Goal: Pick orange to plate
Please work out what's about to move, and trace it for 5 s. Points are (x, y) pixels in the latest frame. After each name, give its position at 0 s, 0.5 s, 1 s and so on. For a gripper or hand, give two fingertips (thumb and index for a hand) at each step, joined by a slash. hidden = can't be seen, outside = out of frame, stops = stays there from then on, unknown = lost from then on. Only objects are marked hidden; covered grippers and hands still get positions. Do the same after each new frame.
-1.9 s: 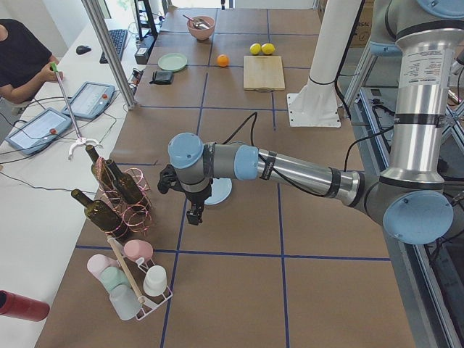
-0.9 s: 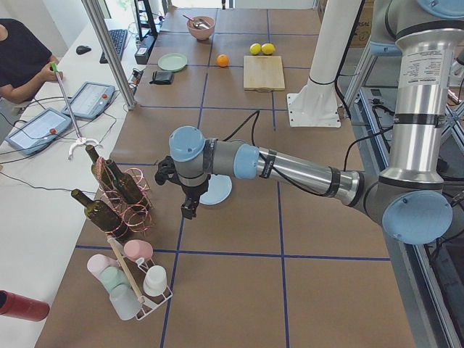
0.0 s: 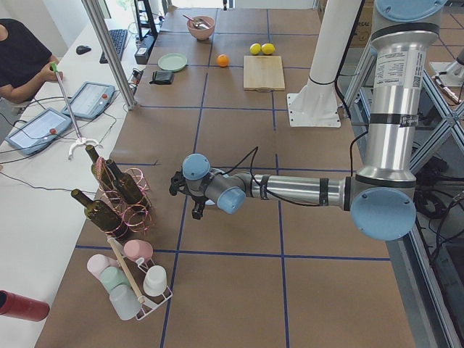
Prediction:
light blue plate: (212, 188) (212, 188) (212, 188) (212, 184) (218, 151) (224, 119) (227, 103) stops
left gripper: (196, 219)/(199, 215) (198, 215)/(201, 212) (199, 211)/(202, 209) (201, 204)/(204, 202) (206, 167)/(209, 165) (211, 130)/(213, 129) (213, 112)/(216, 111) (214, 113)/(216, 111) (214, 113)/(217, 112) stops
right gripper: outside outside outside outside outside (225, 14)/(225, 12) (225, 21)/(225, 19) (224, 35)/(224, 33) (224, 50)/(224, 47) (223, 58)/(223, 54) (223, 60)/(223, 56)

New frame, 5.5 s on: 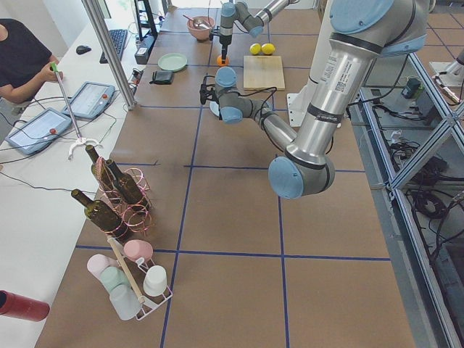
orange: (223, 60) (221, 64) (219, 68) (220, 79) (223, 94) (225, 100) (226, 102) stops
left gripper: (218, 120)/(221, 117) (214, 138)/(218, 136) (211, 156)/(214, 154) (207, 168)/(211, 166) (203, 178)/(208, 175) (201, 183)/(205, 180) (199, 185)/(204, 182) (198, 187)/(202, 184) (192, 202)/(196, 199) (185, 220)/(190, 217) (192, 226)/(197, 223)
right gripper: (223, 62)/(223, 58) (221, 66)/(221, 62) (218, 70)/(219, 66) (219, 81)/(220, 77) (222, 97)/(223, 92) (222, 89)/(223, 84) (221, 70)/(222, 66) (220, 51)/(221, 48) outside outside outside
hand on the left: outside outside outside outside outside outside outside (40, 69)/(45, 73) (24, 50)/(25, 54) (4, 26)/(1, 30) (4, 25)/(1, 30)

